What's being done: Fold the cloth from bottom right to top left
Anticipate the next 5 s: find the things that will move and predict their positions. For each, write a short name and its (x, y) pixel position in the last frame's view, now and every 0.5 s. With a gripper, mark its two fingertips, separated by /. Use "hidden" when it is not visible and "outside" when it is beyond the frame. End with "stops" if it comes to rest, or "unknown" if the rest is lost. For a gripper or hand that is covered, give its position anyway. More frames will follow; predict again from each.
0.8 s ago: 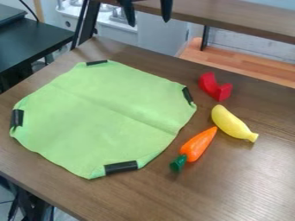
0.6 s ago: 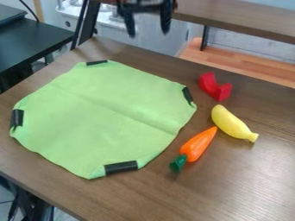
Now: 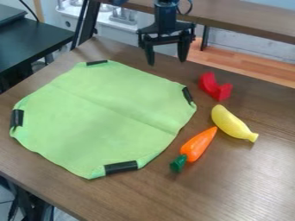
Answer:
green cloth with black taped corners: (101, 116) (101, 116) (101, 116) (101, 116) (101, 116) (102, 116) (102, 116) (97, 116) (88, 117) (77, 117) (68, 115)
black robot gripper: (151, 65)/(182, 62) (157, 95)/(187, 91) (164, 96)/(193, 91) (170, 97)/(199, 92) (174, 100)/(199, 97) (180, 102)/(194, 100) (179, 95)/(185, 94) (150, 85)/(156, 83) (106, 78)/(113, 76) (65, 74)/(71, 72) (38, 81)/(44, 79)

